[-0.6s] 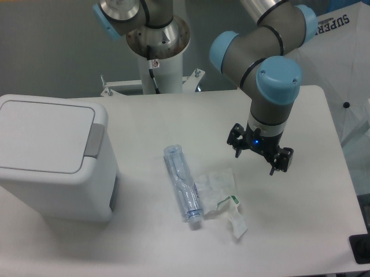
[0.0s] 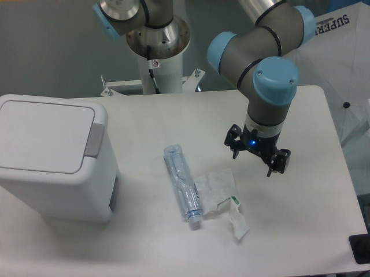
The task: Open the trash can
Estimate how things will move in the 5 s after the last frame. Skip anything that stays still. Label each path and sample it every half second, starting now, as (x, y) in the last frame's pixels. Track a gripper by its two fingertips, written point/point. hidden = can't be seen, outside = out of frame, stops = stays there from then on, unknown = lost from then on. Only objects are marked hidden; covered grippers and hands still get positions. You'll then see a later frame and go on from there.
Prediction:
white trash can lid: (44, 137) (44, 137) (44, 137) (44, 137) (44, 137) (44, 137) (41, 134) (37, 130) (32, 125) (4, 108) (3, 118)
gripper: (270, 174)/(239, 157) (265, 176)/(232, 161) (252, 172)/(215, 161) (195, 170)/(155, 158) (157, 160)/(115, 146) (140, 158)/(97, 144) (139, 158)/(97, 144) (141, 159)/(99, 145) (141, 160)/(99, 146) (141, 161)/(100, 147) (146, 158)/(103, 144)

